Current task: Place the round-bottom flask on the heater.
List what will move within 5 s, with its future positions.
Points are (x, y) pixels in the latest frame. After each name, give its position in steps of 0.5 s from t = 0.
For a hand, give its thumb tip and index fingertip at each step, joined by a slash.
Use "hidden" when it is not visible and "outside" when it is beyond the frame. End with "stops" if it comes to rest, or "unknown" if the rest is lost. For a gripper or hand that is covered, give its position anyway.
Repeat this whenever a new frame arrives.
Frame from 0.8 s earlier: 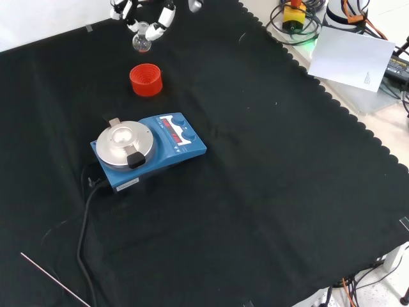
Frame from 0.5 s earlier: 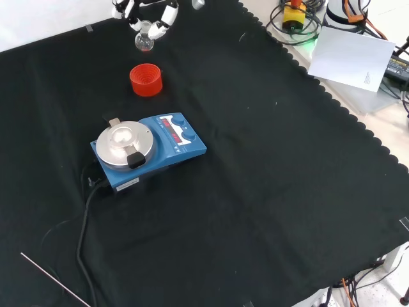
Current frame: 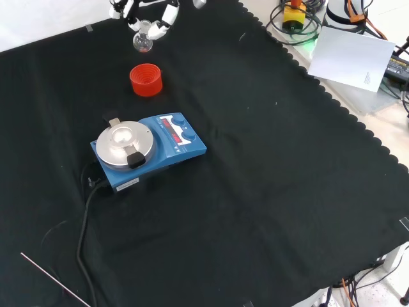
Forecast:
clear glass round-bottom flask: (143, 38) (136, 54) (130, 70) (127, 93) (124, 101) (121, 108) (120, 113) (120, 118) (121, 122) (121, 126) (121, 127)
white five-fingered robot hand: (150, 35)/(139, 28) (144, 51)/(131, 45) (139, 66)/(123, 62) (136, 88)/(120, 84) (132, 96)/(116, 94) (129, 103)/(113, 101) (128, 108)/(111, 106) (127, 112)/(112, 110) (128, 115)/(112, 114) (128, 118)/(112, 117) (127, 119)/(110, 119)

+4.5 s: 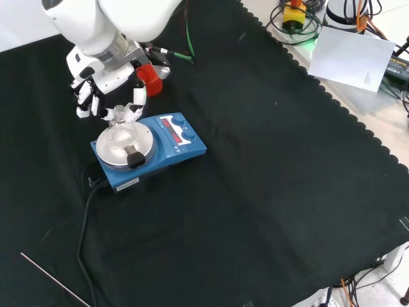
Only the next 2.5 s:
white five-fingered robot hand: (128, 118)/(112, 117) (127, 119)/(110, 119) (125, 121)/(107, 120) (123, 122)/(104, 122) (123, 123)/(100, 124) (122, 123)/(96, 126)

